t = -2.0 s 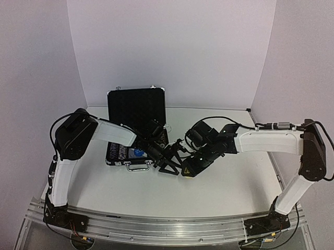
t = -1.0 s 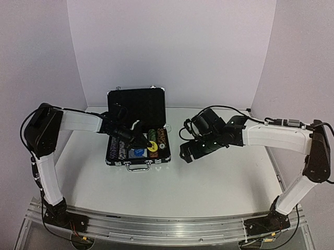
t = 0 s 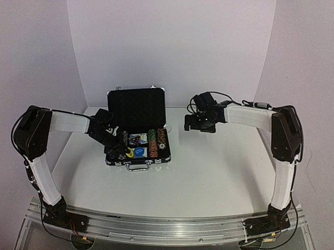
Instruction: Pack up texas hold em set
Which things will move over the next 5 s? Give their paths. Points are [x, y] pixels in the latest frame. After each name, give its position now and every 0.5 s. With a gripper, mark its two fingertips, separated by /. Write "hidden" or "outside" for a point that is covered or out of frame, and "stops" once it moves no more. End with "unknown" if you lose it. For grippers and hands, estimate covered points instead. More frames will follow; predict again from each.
clear dealer button: [167, 128] [167, 128] [167, 128] [167, 128] [167, 129] [169, 133] [170, 134] [170, 134] [170, 134] [171, 135] [186, 152]
robot's left gripper: [128, 153]/[129, 153] [128, 154]/[136, 149] [116, 148]/[132, 139] [116, 148]/[132, 139] [116, 148]/[132, 139] [115, 150]/[131, 142] [114, 152]/[129, 143] [112, 152]/[128, 143] [110, 151]/[126, 143] [110, 150]/[126, 141] [117, 150]/[130, 139]
robot's right gripper: [185, 127]/[204, 129] [182, 123]/[195, 129] [171, 118]/[176, 122] [168, 121]/[171, 125] [169, 125]/[172, 127] [176, 137]/[178, 137] [178, 149]/[187, 147] [170, 143]/[181, 134] [169, 137]/[179, 129] [169, 137]/[175, 131] [183, 151]/[190, 145]

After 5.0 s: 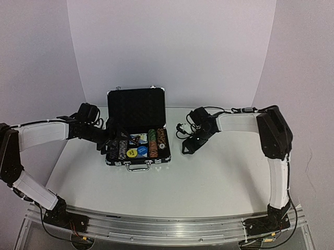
clear dealer button: [186, 152] [170, 156] [167, 159] [165, 158] [143, 144] [140, 141] stops
robot's left gripper: [118, 149]/[131, 138] [153, 155]/[162, 146] [163, 160]/[168, 152] [165, 156]/[166, 156] [136, 141]/[136, 140] [137, 139]/[138, 138] [138, 140]/[140, 138] [139, 140]/[146, 134] [119, 130]/[135, 122] [96, 104]/[108, 93] [97, 98]/[103, 86]
robot's right gripper: [184, 152]/[190, 146] [169, 163]/[174, 153] [167, 165]/[172, 154] [165, 165]/[171, 150] [167, 160]/[180, 143] [173, 160]/[188, 145] [175, 157]/[191, 143] [176, 157]/[192, 142] [169, 148]/[187, 136] [161, 120]/[179, 118] [170, 97]/[183, 102]

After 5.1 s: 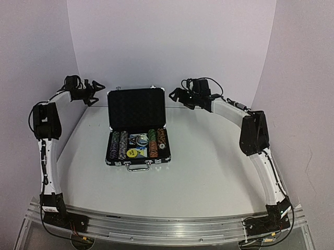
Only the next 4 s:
black poker case: [138, 127] [138, 128] [138, 143] [138, 146] stops
robot's left gripper: [98, 99]/[104, 87] [115, 115]/[119, 103] [114, 124]/[121, 115] [97, 142]/[110, 133] [98, 164]/[112, 153] [103, 168]/[115, 159] [104, 172]/[115, 163] [107, 169]/[116, 163] [107, 171]/[114, 166]
robot's right gripper: [170, 96]/[182, 102] [165, 103]/[174, 109] [195, 125]/[206, 132] [167, 137]/[181, 137] [161, 154]/[174, 153] [161, 163]/[174, 161] [163, 166]/[175, 164] [164, 162]/[175, 161] [168, 163]/[179, 163]

